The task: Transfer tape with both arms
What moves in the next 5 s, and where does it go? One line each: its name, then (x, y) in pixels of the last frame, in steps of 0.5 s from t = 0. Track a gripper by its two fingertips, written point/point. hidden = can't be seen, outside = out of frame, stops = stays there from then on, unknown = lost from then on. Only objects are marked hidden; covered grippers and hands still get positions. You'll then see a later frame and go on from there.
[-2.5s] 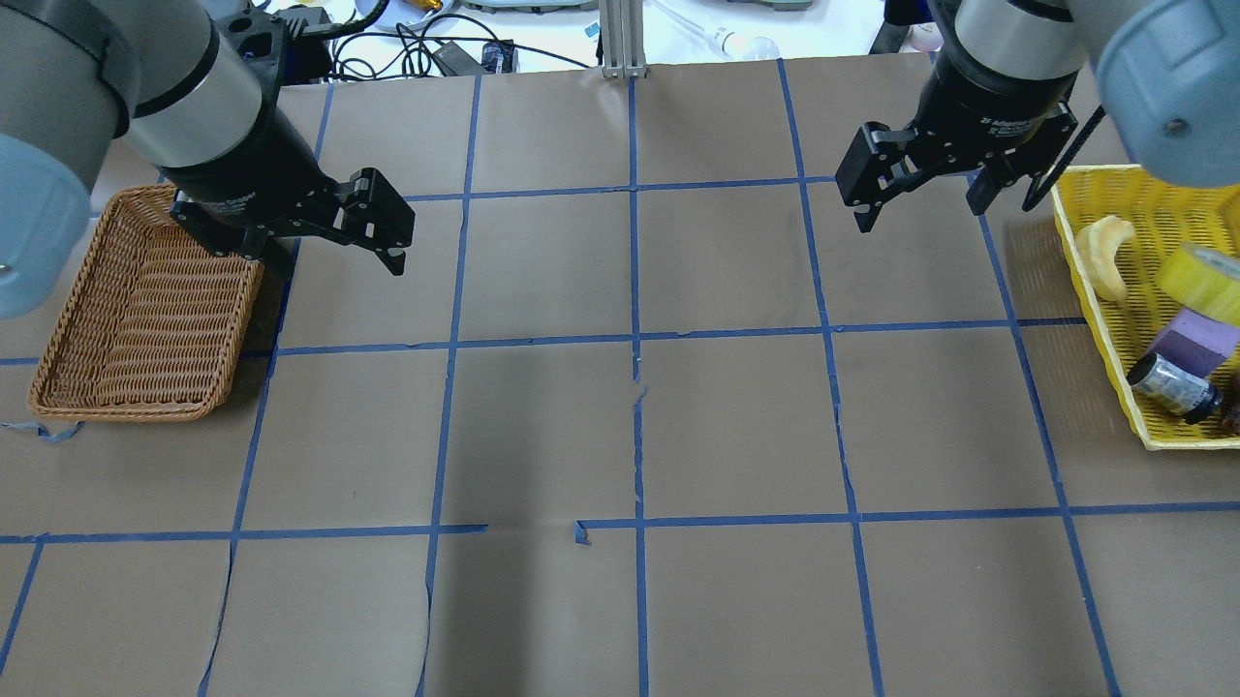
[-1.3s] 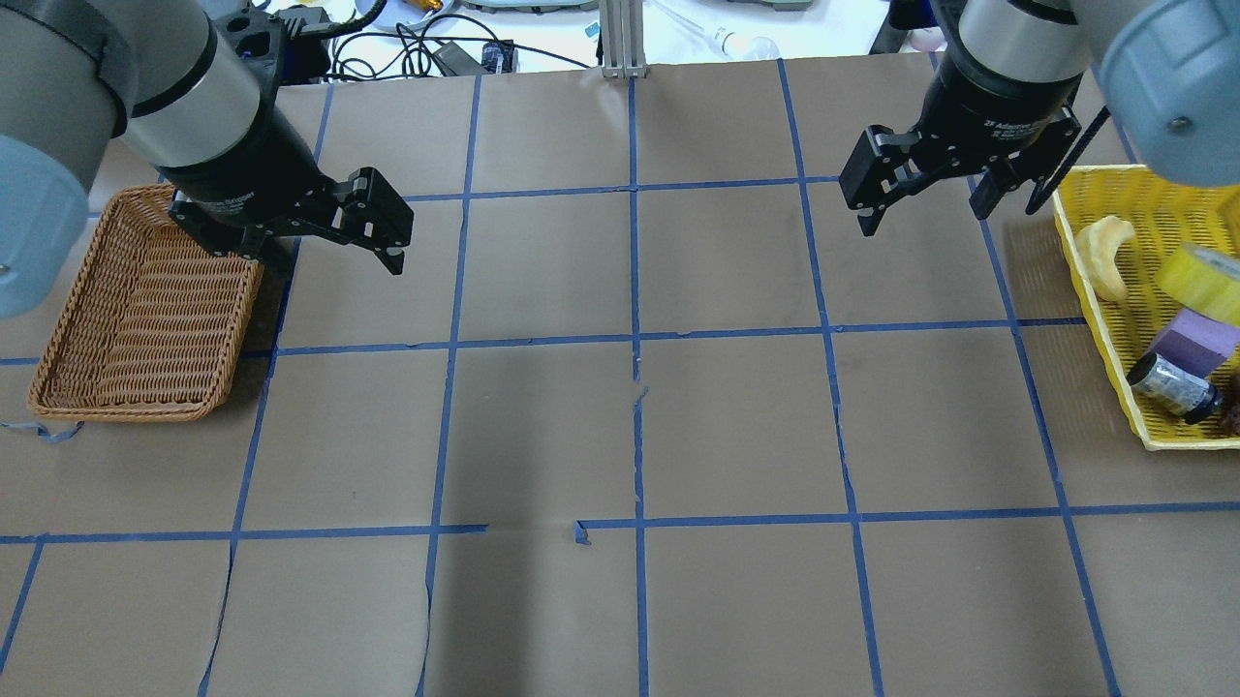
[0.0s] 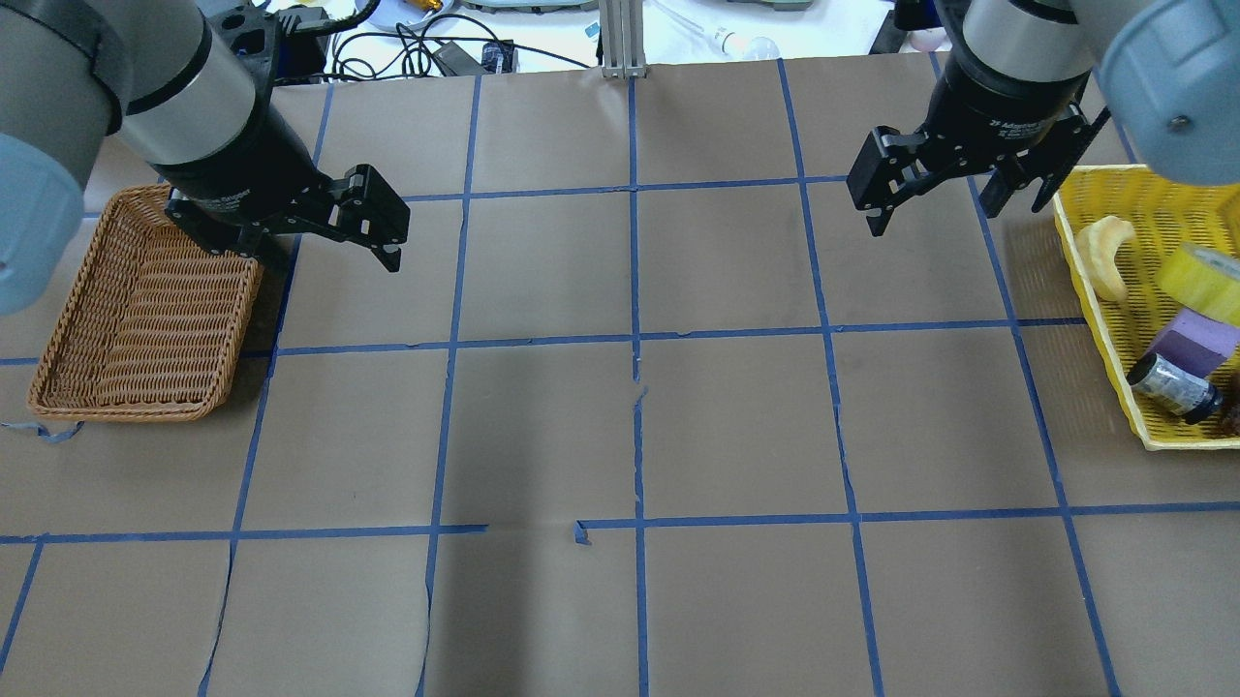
yellow tape roll: (1205, 283) (1205, 283) (1205, 283) (1205, 283) (1205, 283) (1205, 283) (1206, 279) (1216, 277) (1234, 277) (1190, 257) (977, 240)
robot's right gripper: (877, 227)/(982, 211) (916, 243)/(1020, 225) (1082, 238)/(1166, 224) (1226, 257)/outside outside (1237, 290)/outside (1225, 288)/outside (1212, 292)/outside (1228, 292)/outside (1220, 255)/(1236, 251) (980, 210)/(998, 206)

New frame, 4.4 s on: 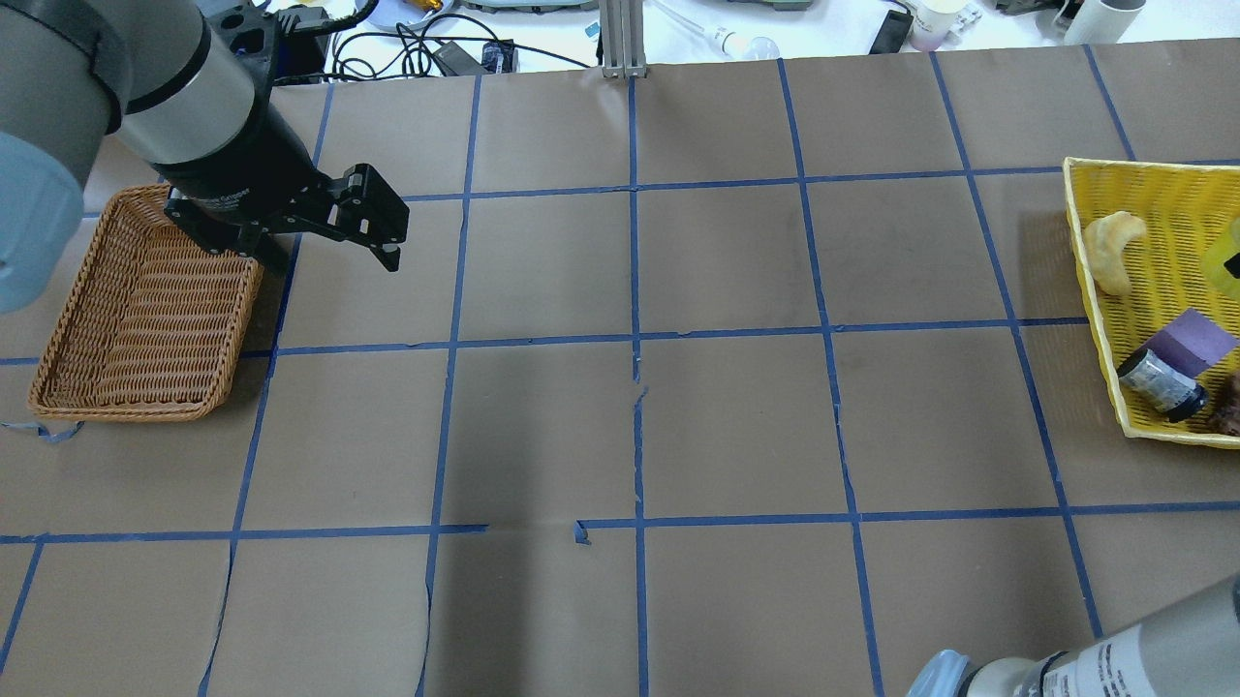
yellow tape roll: (1238, 261) (1025, 244) (812, 228) (655, 286) (610, 318) (601, 325) (601, 325) (601, 325) (601, 325) (594, 312) (511, 274)
robot's left gripper: (291, 269)/(392, 262) (292, 269)/(392, 262) (292, 268)/(392, 261) (291, 267)/(392, 260) (291, 267)/(392, 260) (292, 267)/(393, 260) (356, 286)/(438, 253) (493, 342)/(543, 292) (549, 363)/(590, 314) (564, 346)/(584, 330) (473, 284)/(489, 279)
robot's right gripper: (1238, 269)/outside (1047, 212)/(1065, 209) (767, 227)/(785, 224) (610, 287)/(627, 284) (572, 316)/(589, 312) (609, 266)/(670, 254) (778, 197)/(859, 191) (909, 200)/(1006, 187) (917, 207)/(1019, 193) (899, 228)/(1004, 209) (902, 227)/(1008, 208)

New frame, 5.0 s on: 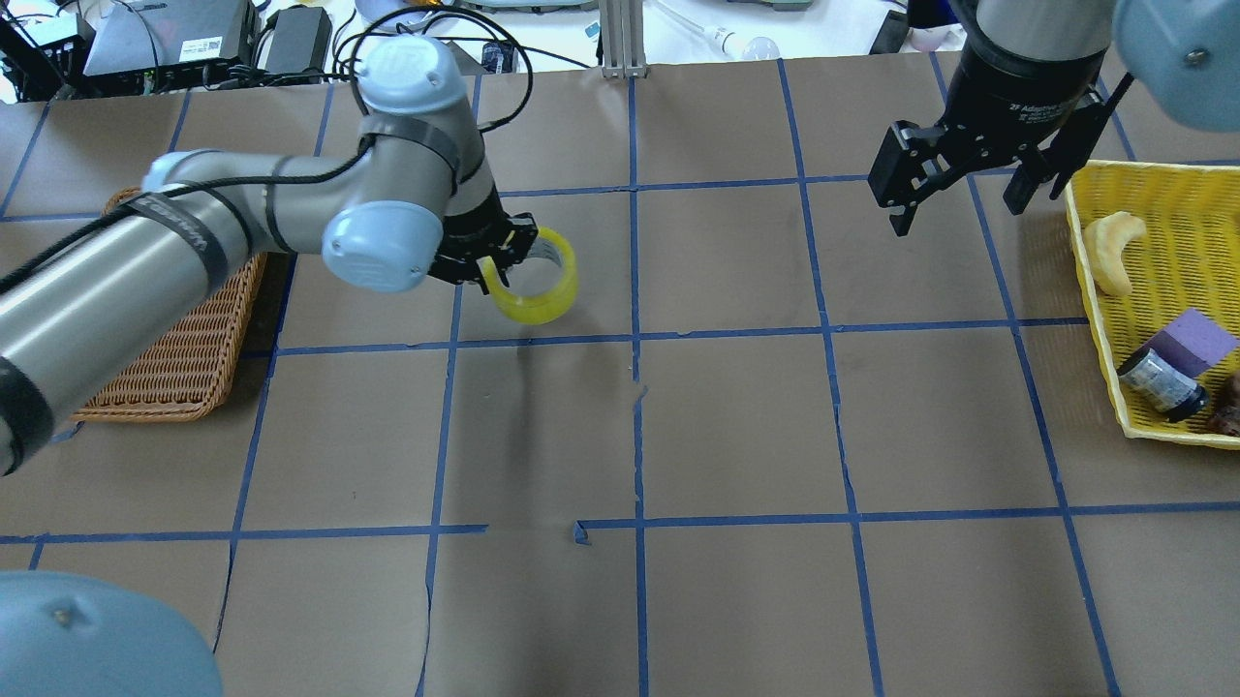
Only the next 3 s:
yellow tape roll: (531, 275) (322, 264) (153, 256) (157, 283) stops
robot's left gripper: (490, 289)/(505, 284) (257, 259)/(273, 259) (111, 241)/(125, 245) (103, 267)/(134, 277) (116, 226)/(183, 241) (202, 217)/(297, 221) (252, 248)/(359, 251)
robot's right gripper: (901, 227)/(1007, 208) (904, 228)/(1012, 209) (905, 227)/(1013, 207) (907, 227)/(1015, 207) (898, 226)/(1005, 207) (872, 227)/(976, 214) (877, 230)/(982, 216)

